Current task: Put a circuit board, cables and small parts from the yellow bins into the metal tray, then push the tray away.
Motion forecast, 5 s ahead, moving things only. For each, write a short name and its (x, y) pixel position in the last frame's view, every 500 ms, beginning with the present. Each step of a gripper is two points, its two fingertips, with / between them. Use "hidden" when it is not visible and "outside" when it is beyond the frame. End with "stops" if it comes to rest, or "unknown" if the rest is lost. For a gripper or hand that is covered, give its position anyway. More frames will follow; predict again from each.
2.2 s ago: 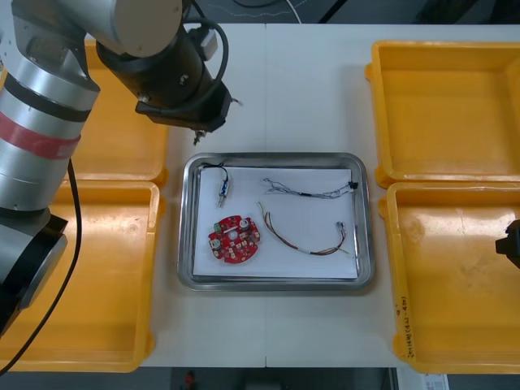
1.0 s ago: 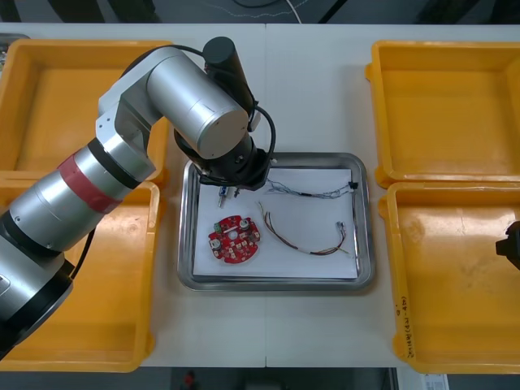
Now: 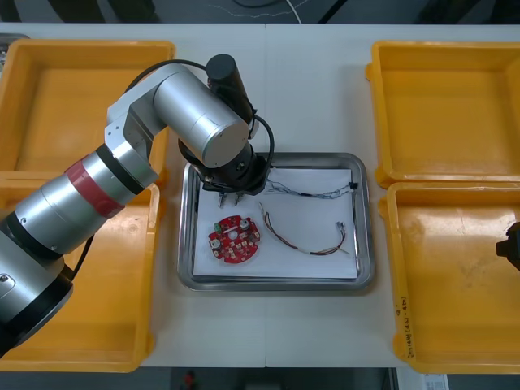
small blue motor with wires: (243, 187) (243, 187) (243, 187) (243, 187) (243, 187) (243, 187) (243, 187) (243, 187) (243, 187) (243, 175) (241, 155)
metal tray with electronic parts: (275, 221) (275, 221) (275, 221) (275, 221) (275, 221) (275, 221) (275, 221) (275, 221) (275, 221) (275, 209) (272, 185)
left gripper: (236, 185)/(249, 190) (212, 171)/(227, 177) (189, 156)/(206, 163) (166, 141)/(184, 149) (94, 158)/(112, 166) (50, 177)/(68, 185) (25, 199)/(43, 207) (21, 206)/(39, 214) (24, 204)/(42, 212) stops
right gripper: (497, 254)/(496, 244) (470, 251)/(467, 241) (442, 248)/(438, 238) (414, 245)/(409, 236) (360, 263)/(357, 254) (321, 275)/(320, 266) (292, 281)/(292, 272) (282, 287)/(282, 278) (278, 287)/(278, 279) (277, 276)/(277, 268) (271, 249)/(271, 241)

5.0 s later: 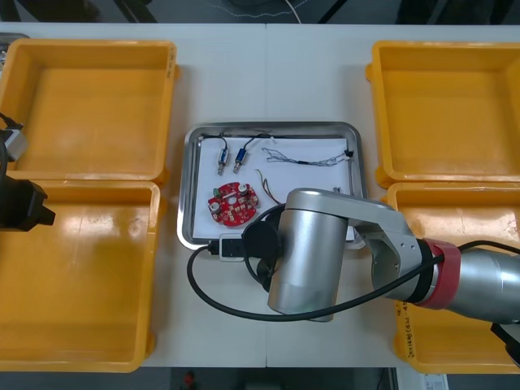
small blue motor with wires: (241, 155) (244, 127) (242, 104) (240, 82) (241, 61) (239, 50) stops
metal tray with electronic parts: (272, 185) (271, 155) (269, 131) (266, 107) (266, 85) (266, 72) stops
right gripper: (271, 249)/(271, 241) (266, 217)/(266, 209) (264, 191)/(264, 182) (262, 164)/(262, 156) (264, 139)/(264, 131) (266, 126)/(266, 117) (262, 127)/(262, 119) (266, 143)/(265, 134) (287, 160)/(285, 151) (323, 170)/(318, 162) (396, 170)/(392, 160)

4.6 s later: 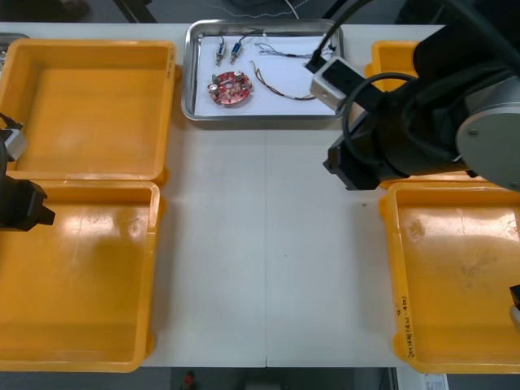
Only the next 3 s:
right gripper: (331, 172)/(324, 164) (412, 169)/(409, 158) (474, 191)/(473, 180) (509, 208)/(508, 197) (518, 212)/(517, 201) stops

